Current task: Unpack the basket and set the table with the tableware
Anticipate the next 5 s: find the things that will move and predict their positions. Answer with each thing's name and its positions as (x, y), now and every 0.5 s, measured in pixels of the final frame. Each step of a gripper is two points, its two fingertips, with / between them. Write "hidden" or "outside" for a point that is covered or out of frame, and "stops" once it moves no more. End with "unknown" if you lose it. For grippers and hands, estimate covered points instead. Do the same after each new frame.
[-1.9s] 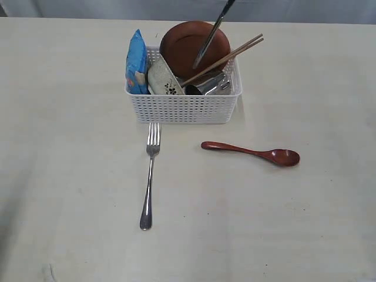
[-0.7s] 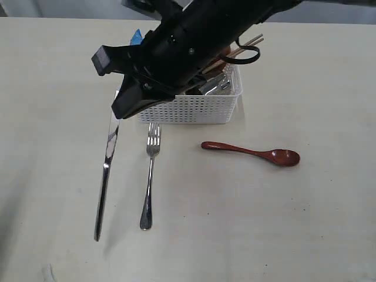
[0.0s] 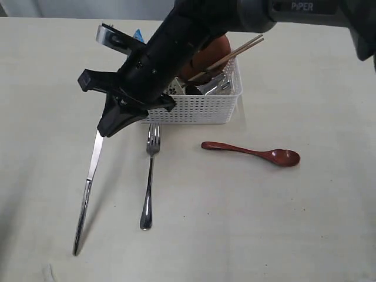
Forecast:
steel table knife: (89, 181) (89, 175) (107, 169) (107, 173) (107, 177) (106, 181) (106, 181) (107, 180) (113, 176) (116, 172) (124, 178)
robot's right gripper: (102, 133)/(102, 133) (93, 128)/(93, 128) (99, 119)/(100, 119) (105, 119)/(106, 119) (98, 127)/(119, 128) (88, 168)/(111, 161) (95, 191)/(117, 183) (94, 194)/(115, 187) (105, 190)/(112, 188) (112, 179)/(119, 178) (128, 182)/(128, 182)

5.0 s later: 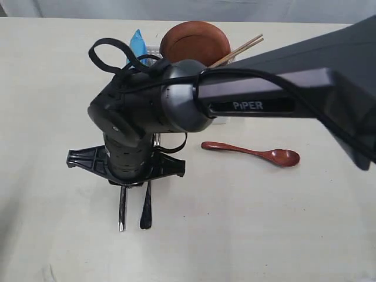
steel fork: (150, 176) (150, 176) (150, 176) (150, 175) (142, 176) (135, 177) (129, 179) (130, 180) (134, 179) stops
robot's right gripper: (128, 182)/(128, 182) (128, 163)/(129, 163) (135, 168)/(161, 167) (148, 169)/(151, 169) (134, 170)/(137, 170) (134, 170)/(137, 170) (127, 173)/(130, 173) (130, 176)/(133, 176) (134, 173)/(136, 173) (124, 172)/(144, 173) (122, 154)/(146, 153)

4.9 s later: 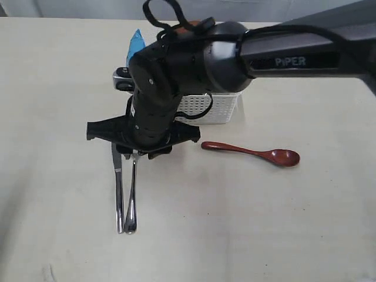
steel table knife: (119, 180) (119, 180) (115, 181) (110, 182) (101, 184) (99, 184) stops
robot's right gripper: (127, 156)/(150, 156) (98, 169)/(123, 162) (103, 186)/(127, 179) (91, 187)/(115, 182) (99, 188)/(105, 187) (104, 181)/(105, 181) (109, 177)/(109, 177) (74, 178)/(103, 175) (76, 184)/(103, 179) (85, 185)/(107, 181) (96, 182)/(102, 181)

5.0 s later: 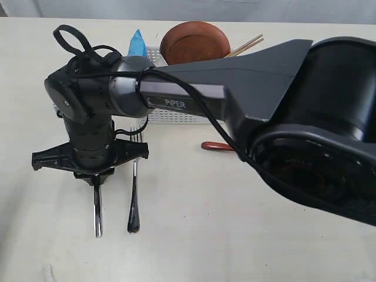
steel table knife: (96, 183) (117, 179) stops
blue snack packet: (137, 66) (137, 66) (137, 66) (137, 66) (137, 66) (137, 66) (137, 66) (137, 66) (139, 66) (145, 66) (142, 66)
brown wooden plate: (195, 50) (195, 50) (195, 50) (195, 50) (195, 50) (195, 50) (195, 50) (196, 51) (199, 52) (209, 55) (209, 56)
robot's right gripper: (96, 182)/(102, 181) (115, 176)/(122, 175) (116, 177)/(122, 177) (116, 178)/(122, 178) (105, 180)/(129, 179) (88, 132)/(115, 130) (159, 58)/(183, 51) (154, 86)/(174, 77) (158, 86)/(166, 83) (161, 88)/(165, 86) (150, 88)/(153, 87)

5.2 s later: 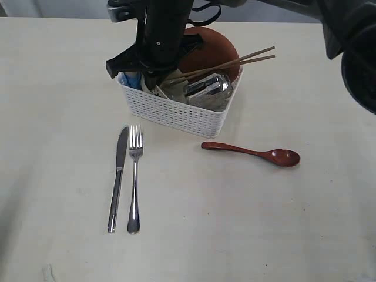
white plastic basket: (182, 92) (182, 92) (185, 94) (188, 94) (195, 95) (195, 95) (194, 95) (194, 95) (194, 95) (190, 87) (190, 87)
blue snack packet: (139, 66) (139, 66) (141, 67) (144, 68) (153, 68) (152, 67) (152, 66) (152, 66) (152, 66) (150, 54) (150, 54)
white floral bowl: (164, 84) (164, 83) (169, 85) (172, 85) (180, 87) (178, 87) (178, 86) (178, 86) (178, 86) (173, 74) (173, 74)
brown wooden plate: (206, 56) (206, 56) (208, 57) (210, 57) (216, 58) (215, 58) (214, 58) (214, 58) (214, 58) (213, 52) (213, 52)
shiny steel cup: (209, 90) (210, 86) (214, 83) (217, 83) (225, 89) (223, 94) (222, 95) (222, 95) (222, 95) (214, 92) (214, 92)
wooden chopstick: (220, 66) (222, 63) (225, 60) (227, 59) (234, 62) (234, 70) (234, 72) (234, 72) (234, 72) (235, 67) (236, 56)
wooden chopstick: (220, 68) (222, 65) (224, 63) (227, 62) (234, 64) (234, 71) (234, 73) (234, 73) (234, 73) (235, 68) (236, 58)
robot's right gripper: (149, 85)/(152, 84) (150, 83)/(153, 82) (154, 86)/(157, 85) (156, 88)/(158, 87) (161, 95)/(178, 85) (174, 52)/(198, 36) (274, 49)/(296, 29) (276, 63)/(287, 37) (273, 82)/(279, 58) (284, 79)/(285, 76) (288, 67)/(289, 64)

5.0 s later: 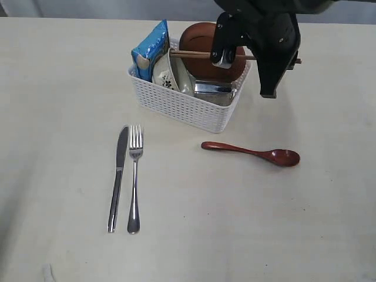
wooden chopstick: (236, 56) (258, 67) (300, 111) (330, 146) (332, 149) stops
wooden chopstick: (236, 58) (258, 69) (299, 113) (323, 147) (317, 148) stops
red-brown wooden spoon: (253, 153) (253, 153) (253, 153) (253, 153) (253, 153) (253, 153) (253, 153) (252, 159) (274, 147) (319, 135) (341, 136)
robot's right gripper: (288, 67)/(289, 64) (317, 87)/(318, 83) outside (344, 191)/(356, 190) (332, 181)/(357, 179) (272, 164)/(288, 155) (238, 158)/(248, 139) (240, 160)/(242, 155) (255, 154)/(258, 149) (337, 127)/(343, 124) (346, 138)/(352, 137)

